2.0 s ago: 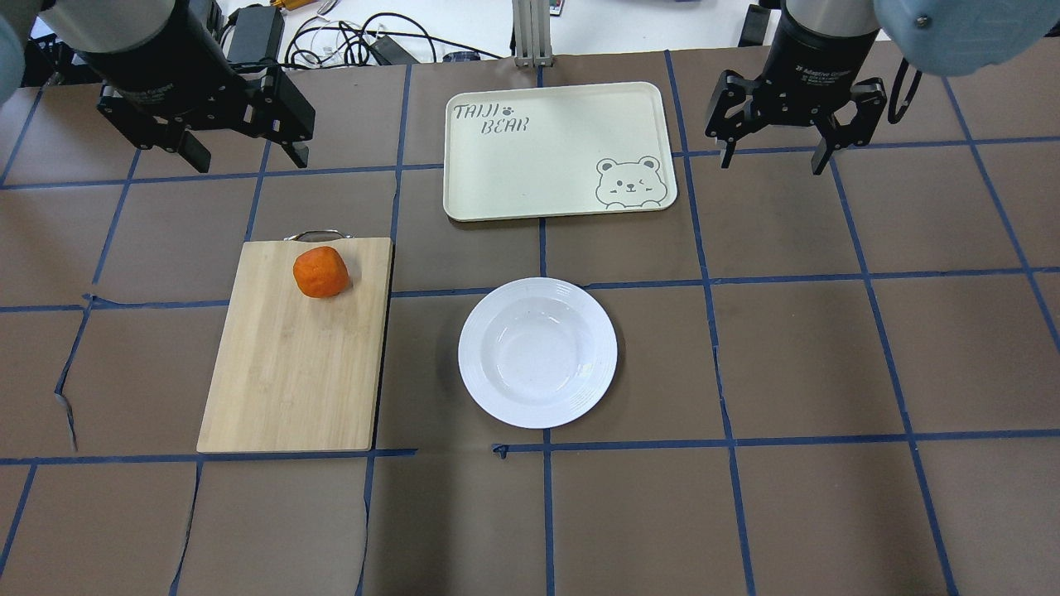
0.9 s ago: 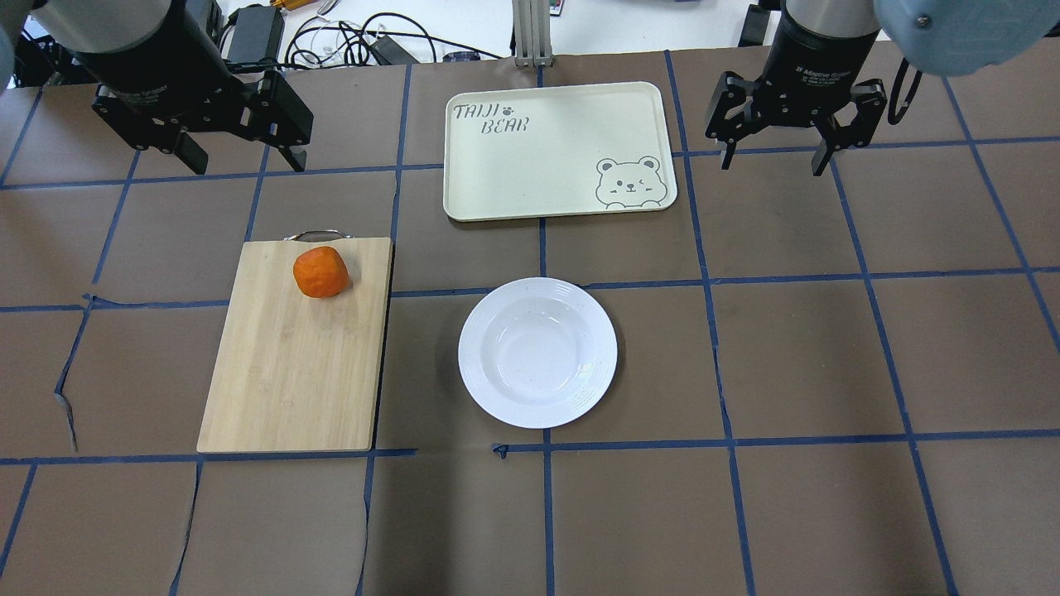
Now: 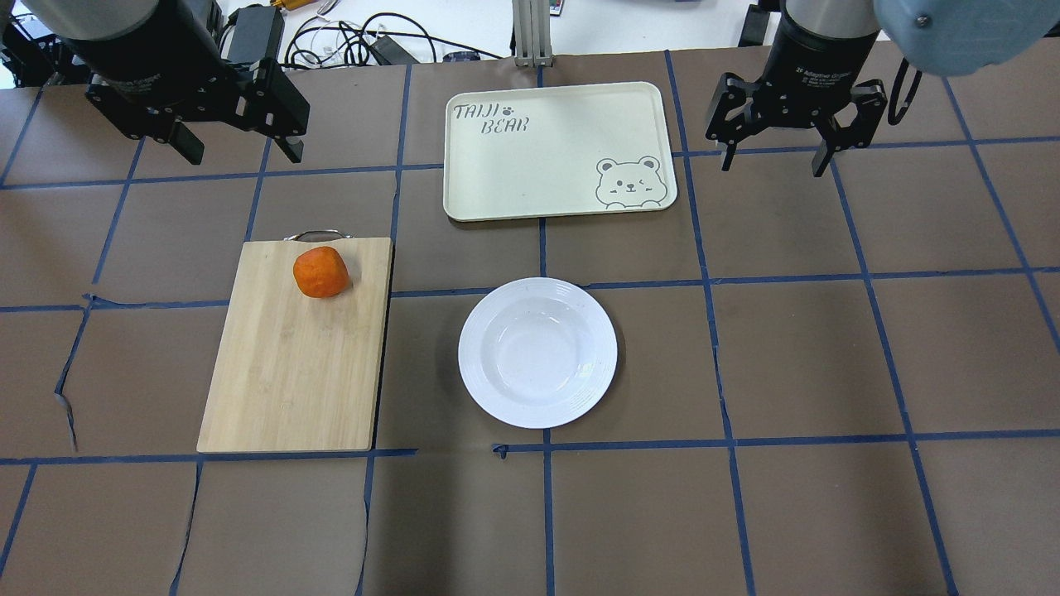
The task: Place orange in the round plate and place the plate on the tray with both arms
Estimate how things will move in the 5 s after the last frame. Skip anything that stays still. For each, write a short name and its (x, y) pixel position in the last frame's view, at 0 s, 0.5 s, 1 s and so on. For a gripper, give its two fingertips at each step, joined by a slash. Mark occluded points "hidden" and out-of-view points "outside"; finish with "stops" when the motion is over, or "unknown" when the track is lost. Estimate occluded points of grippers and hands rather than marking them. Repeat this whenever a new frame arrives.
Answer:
orange: (321, 272) (321, 272) (321, 272) (321, 272) (321, 272) (318, 272) (318, 260) (437, 306) (523, 344) (529, 360) (535, 376)
robot's left gripper: (200, 158)/(293, 157) (223, 152)/(308, 149) (261, 206)/(333, 203) (279, 270)/(342, 256) (290, 277)/(350, 263) (294, 283)/(339, 271) (301, 272)/(344, 260) (411, 290)/(456, 281) (508, 356)/(554, 348) (486, 324)/(550, 315) (414, 214)/(490, 206)

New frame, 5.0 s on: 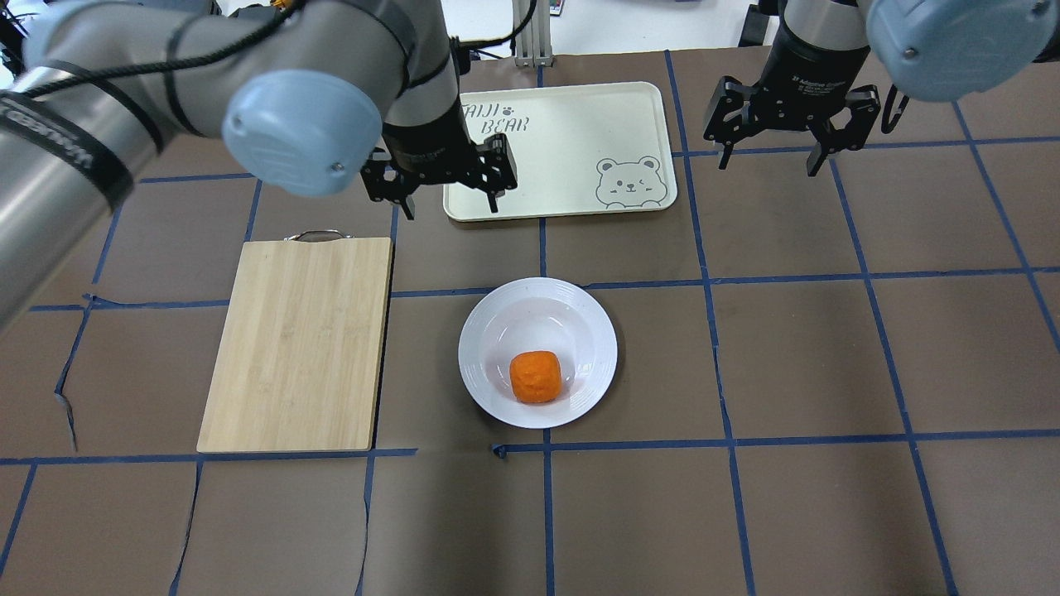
orange: (535, 376) (535, 376) (535, 376) (535, 376) (535, 376) (535, 376) (529, 366) (518, 350) (513, 283) (512, 229) (515, 175)
white round plate: (538, 353) (538, 353) (538, 353) (538, 353) (538, 353) (538, 353) (536, 348) (531, 340) (528, 310) (525, 256) (527, 200)
robot's left gripper: (414, 214)/(490, 206) (357, 168)/(449, 164) (268, 150)/(362, 147) (249, 122)/(342, 116) (248, 119)/(341, 112) (242, 120)/(336, 113) stops
robot's right gripper: (726, 164)/(806, 171) (700, 177)/(773, 186) (650, 208)/(714, 221) (608, 245)/(662, 262) (585, 289)/(633, 305) (565, 316)/(612, 328) (561, 324)/(597, 332) (573, 328)/(580, 329) (573, 300)/(577, 301) (571, 225)/(575, 226) (569, 163)/(573, 164)

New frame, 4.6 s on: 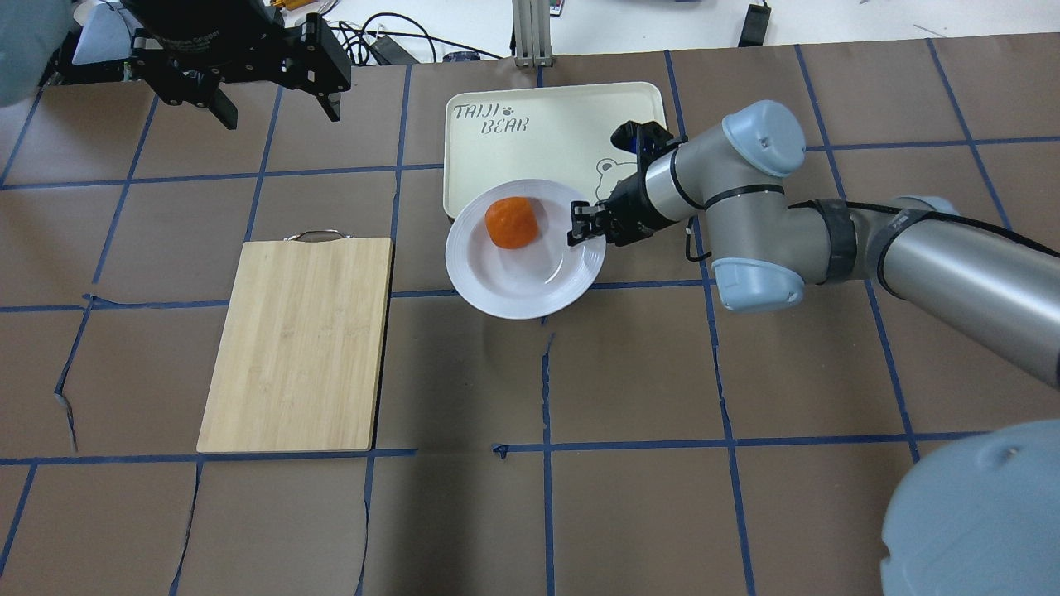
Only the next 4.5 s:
orange: (512, 222) (516, 167) (520, 130) (523, 139) stops
white round plate: (525, 248) (527, 191) (529, 153) (533, 159) stops
robot's right gripper: (571, 214)/(574, 215) (570, 157)/(573, 158) (579, 147)/(583, 148) (576, 158)/(580, 159) (575, 140)/(595, 147) (604, 105)/(649, 125) (659, 114)/(720, 132) (732, 143)/(815, 155) (749, 144)/(836, 155) (750, 141)/(839, 153)

